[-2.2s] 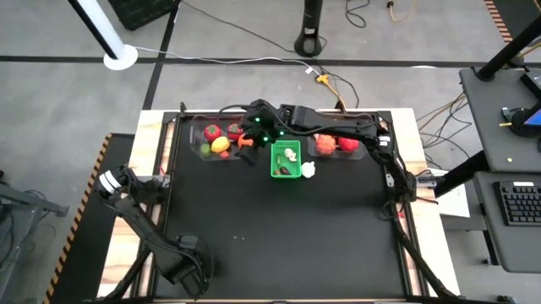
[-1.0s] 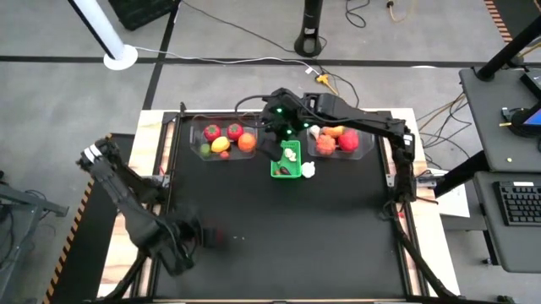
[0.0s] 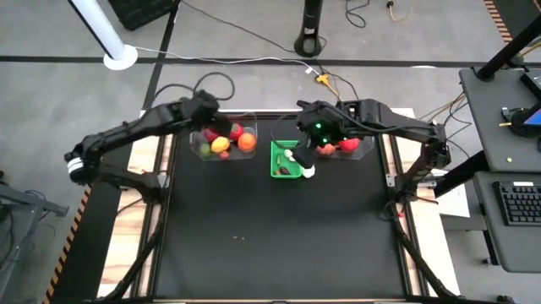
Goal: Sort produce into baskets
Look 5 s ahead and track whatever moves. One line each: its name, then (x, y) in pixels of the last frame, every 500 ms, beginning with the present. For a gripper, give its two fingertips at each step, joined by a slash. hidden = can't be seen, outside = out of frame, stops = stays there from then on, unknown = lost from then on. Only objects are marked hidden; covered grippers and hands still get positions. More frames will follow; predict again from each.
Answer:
left gripper: (219, 127)/(222, 139) (225, 129)/(228, 142) (226, 134)/(229, 148) (230, 140)/(230, 156) (237, 162)/(229, 176) (240, 174)/(227, 187) stops
right gripper: (308, 143)/(303, 160) (309, 150)/(304, 168) (309, 153)/(304, 171) (309, 154)/(304, 172) (306, 158)/(303, 176) (308, 161)/(307, 180) (305, 162)/(305, 180) stops

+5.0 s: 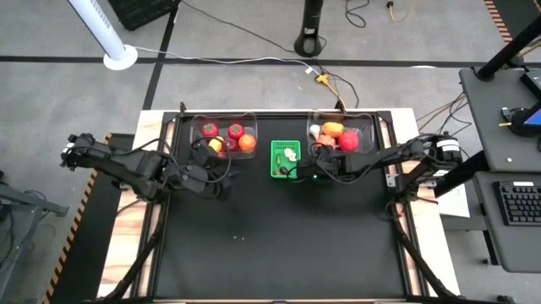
white garlic bulb: hidden hidden hidden hidden (309, 149) (322, 129) hidden hidden (336, 131) stops
left gripper: (240, 172)/(227, 186) (240, 172)/(227, 186) (240, 172)/(227, 186) (240, 172)/(227, 186) (240, 172)/(227, 186) (240, 172)/(227, 186) (240, 172)/(227, 186) (239, 168)/(233, 183) (237, 163)/(240, 180) (221, 155)/(227, 167) (211, 147)/(217, 158)
right gripper: (304, 164)/(304, 176) (304, 164)/(304, 176) (304, 164)/(304, 176) (305, 161)/(305, 173) (309, 144)/(308, 156) (323, 123)/(320, 135) (331, 125)/(329, 138) (331, 128)/(328, 145) (331, 132)/(327, 151) (328, 139)/(321, 149) (341, 137)/(336, 146)

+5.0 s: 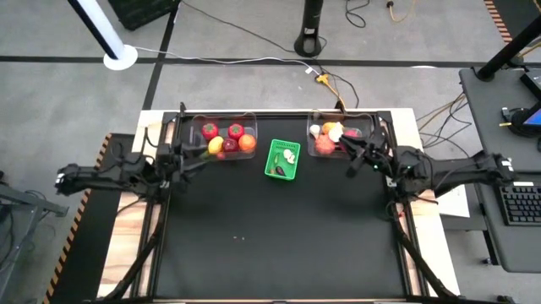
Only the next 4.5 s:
left gripper: (211, 147)/(217, 158) (209, 163)/(216, 175) stops
right gripper: (341, 137)/(336, 146) (343, 147)/(340, 154) (341, 148)/(338, 154) (345, 153)/(342, 158) (348, 161)/(347, 165) stops

